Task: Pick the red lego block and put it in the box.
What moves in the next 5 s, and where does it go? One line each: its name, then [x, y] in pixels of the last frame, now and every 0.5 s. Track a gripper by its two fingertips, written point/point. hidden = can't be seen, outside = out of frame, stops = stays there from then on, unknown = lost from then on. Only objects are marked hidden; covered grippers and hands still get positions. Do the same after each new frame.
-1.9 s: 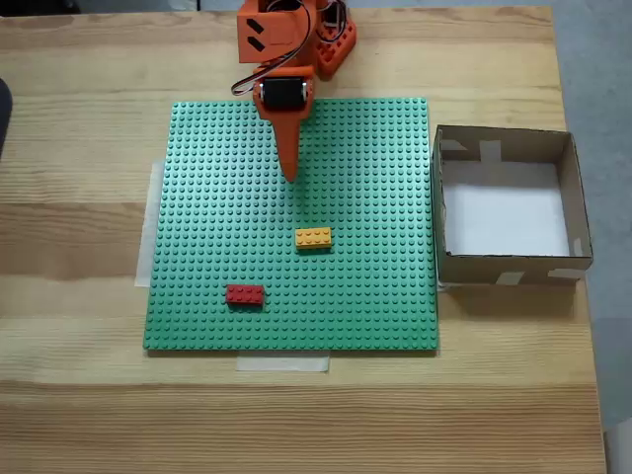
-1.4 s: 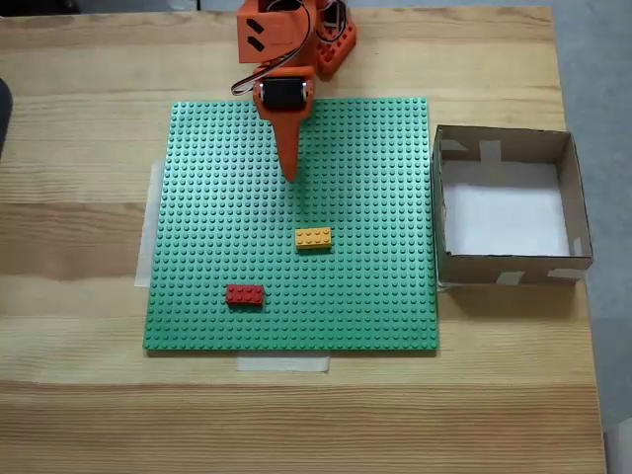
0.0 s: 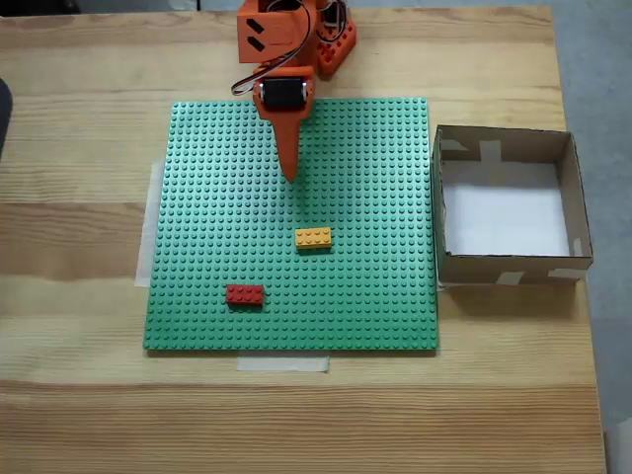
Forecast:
gripper: [289, 185]/[289, 185] [289, 185]/[289, 185] [289, 185]/[289, 185] [289, 185]/[289, 185] [289, 185]/[289, 185] [289, 185]/[289, 185] [289, 185]/[289, 185] [280, 175]/[280, 175] [250, 171]/[250, 171] [223, 201]/[223, 201] [196, 240]/[196, 240]

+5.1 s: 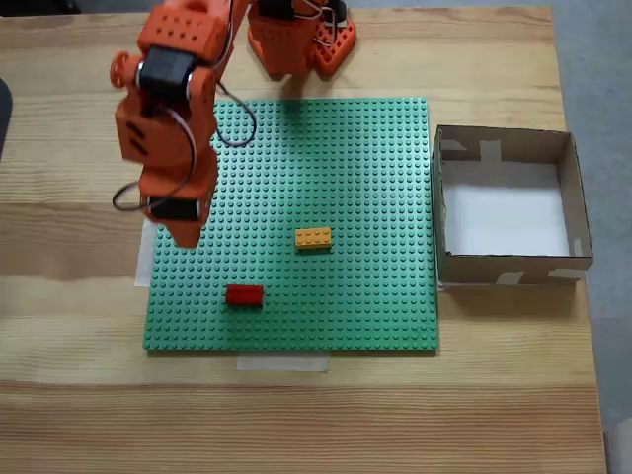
red lego block: [244, 295] [244, 295] [244, 295] [244, 295] [244, 295] [244, 295] [244, 295] [242, 291] [235, 286] [242, 239] [323, 166]
gripper: [193, 250]/[193, 250] [208, 284]/[203, 300] [227, 273]/[211, 314] [236, 277]/[224, 326] [254, 280]/[243, 325] [254, 283]/[244, 324] [249, 287]/[239, 326] [248, 290]/[246, 303] [242, 288]/[239, 299] [231, 237]/[227, 246] [324, 169]/[325, 176]

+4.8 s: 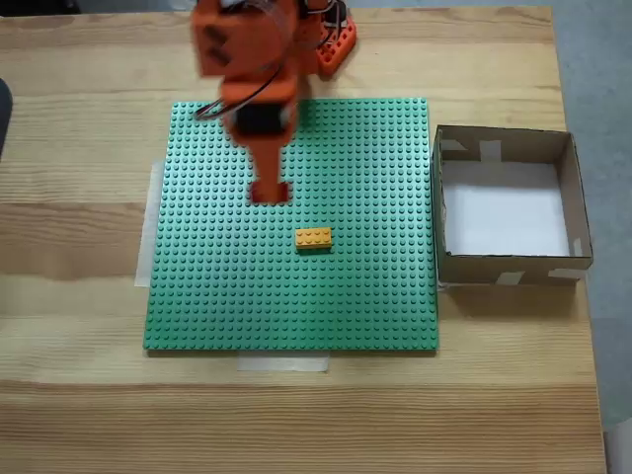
red lego block: [269, 193] [404, 127] [456, 111] [495, 116] [518, 147] [519, 170] [517, 189] [503, 195] [500, 202] [502, 207] [500, 219]
gripper: [275, 194]/[273, 202] [405, 130]/[410, 134] [475, 96]/[484, 98] [497, 118]/[507, 121] [521, 146]/[531, 151] [523, 184]/[533, 190] [521, 188]/[530, 196] [504, 194]/[512, 202] [504, 202]/[511, 211] [506, 207]/[514, 215] [509, 220]/[517, 228]

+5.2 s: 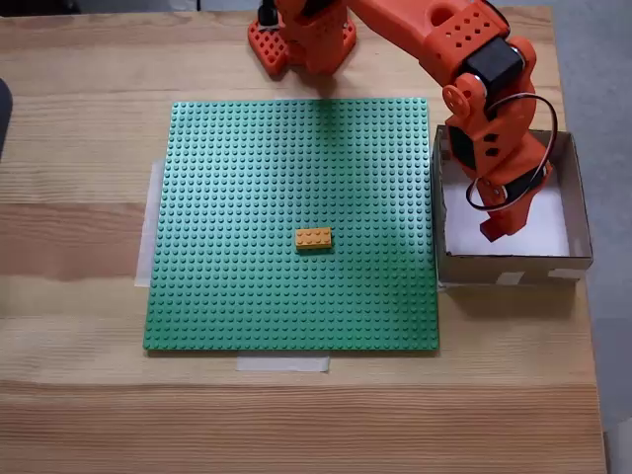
red lego block: [499, 226] [501, 227] [513, 205] [507, 198] [505, 204] [509, 212] [515, 219] stops
gripper: [504, 225]/[512, 234] [506, 227]/[514, 235] [520, 209]/[529, 217] [513, 200]/[522, 208] [510, 206]/[518, 214] [512, 203]/[536, 223] [510, 177]/[516, 179] [420, 183]/[420, 183] [280, 183]/[280, 183] [258, 168]/[258, 168] [265, 171]/[265, 171]

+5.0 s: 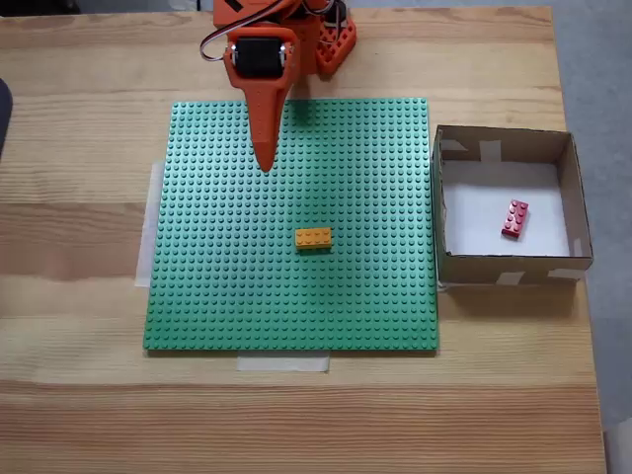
gripper: [265, 171]/[265, 171] [274, 177]/[274, 177] [278, 185]/[278, 185] stops

